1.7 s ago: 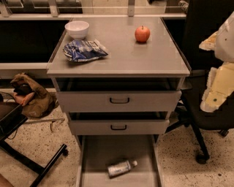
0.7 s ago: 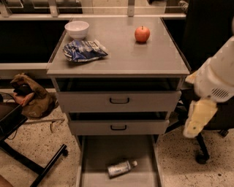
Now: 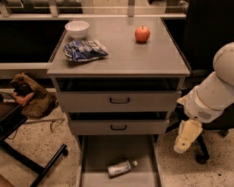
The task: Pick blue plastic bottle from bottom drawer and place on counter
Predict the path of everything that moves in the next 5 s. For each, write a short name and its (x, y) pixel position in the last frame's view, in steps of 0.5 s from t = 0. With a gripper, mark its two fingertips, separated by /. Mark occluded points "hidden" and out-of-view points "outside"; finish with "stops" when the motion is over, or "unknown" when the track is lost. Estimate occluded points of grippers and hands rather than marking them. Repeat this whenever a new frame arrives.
robot gripper: (178, 150)/(178, 101) (169, 155)/(170, 112) (158, 160)/(161, 125) (155, 162)/(159, 128) (153, 171)/(156, 137) (152, 178)/(154, 146) (149, 178)/(152, 147) (145, 179)/(147, 148) (139, 180)/(141, 150) (133, 181)/(134, 152) (128, 182)/(128, 154)

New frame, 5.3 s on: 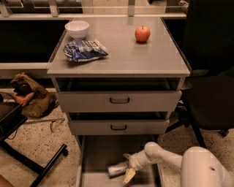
clear plastic bottle with blue label: (122, 168) (121, 169) (121, 178) (121, 174) (121, 172) (120, 167) (118, 157) (119, 147) (119, 144) (119, 133) (120, 119)
robot gripper: (125, 182)/(124, 155) (122, 183)/(120, 156) (118, 184)/(118, 157) (116, 181)/(117, 161) (115, 178)/(116, 164) (115, 171)/(117, 158) (113, 162)/(114, 148) (113, 153)/(114, 139) (113, 150)/(114, 136) (112, 139)/(113, 124) (111, 126)/(112, 110)

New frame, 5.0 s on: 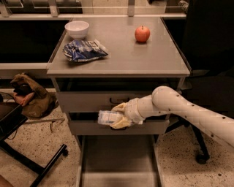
clear plastic bottle with blue label: (120, 119) (120, 113) (120, 98) (120, 79) (120, 66) (121, 56) (121, 46) (125, 50) (128, 54) (132, 53) (140, 51)
robot gripper: (111, 126)/(112, 110) (111, 121)/(113, 104) (110, 107)/(112, 88) (109, 88)/(112, 67) (110, 75)/(113, 53) (110, 65)/(114, 43) (111, 55)/(116, 33) (114, 57)/(120, 37) (118, 59)/(125, 42) (121, 59)/(128, 42) (128, 57)/(135, 40)

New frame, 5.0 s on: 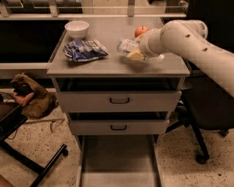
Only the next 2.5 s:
clear plastic bottle with blue label: (140, 51) (141, 51) (140, 53) (140, 56) stops
robot gripper: (128, 57)/(135, 40) (129, 58)/(136, 40) (129, 60)/(136, 42) (128, 61)/(135, 44) stops

